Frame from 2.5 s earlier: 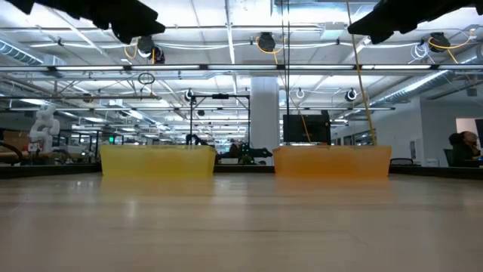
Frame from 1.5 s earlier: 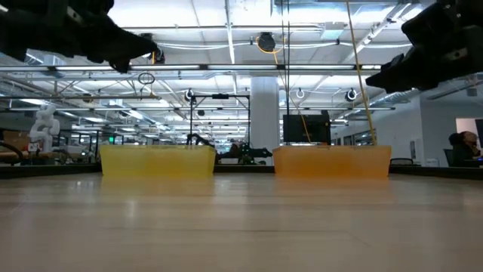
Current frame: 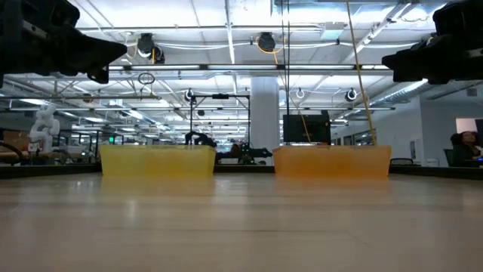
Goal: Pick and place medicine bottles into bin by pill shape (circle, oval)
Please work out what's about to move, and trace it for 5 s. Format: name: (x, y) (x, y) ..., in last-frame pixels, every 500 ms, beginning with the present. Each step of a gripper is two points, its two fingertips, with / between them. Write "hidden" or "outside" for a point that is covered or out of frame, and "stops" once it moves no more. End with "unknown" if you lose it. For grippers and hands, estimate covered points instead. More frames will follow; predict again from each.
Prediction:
robot's left gripper: (126, 47)/(125, 47) (117, 57)/(117, 57) (110, 69)/(109, 68) (107, 66)/(107, 66) (107, 67)/(107, 67) (107, 67)/(107, 67) (107, 66)/(107, 65) (108, 61)/(107, 61) stops
robot's right gripper: (386, 74)/(385, 74) (384, 76)/(383, 76) (384, 77)/(384, 78) (383, 75)/(383, 75) (381, 60)/(381, 60) (382, 55)/(381, 56) (389, 61)/(389, 61) (386, 73)/(386, 73) (392, 69)/(392, 69) (384, 75)/(384, 75) (384, 75)/(384, 75)

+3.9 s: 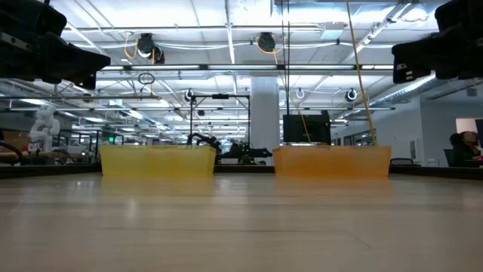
robot's right gripper: (396, 66)/(396, 66) (384, 75)/(384, 75) stops

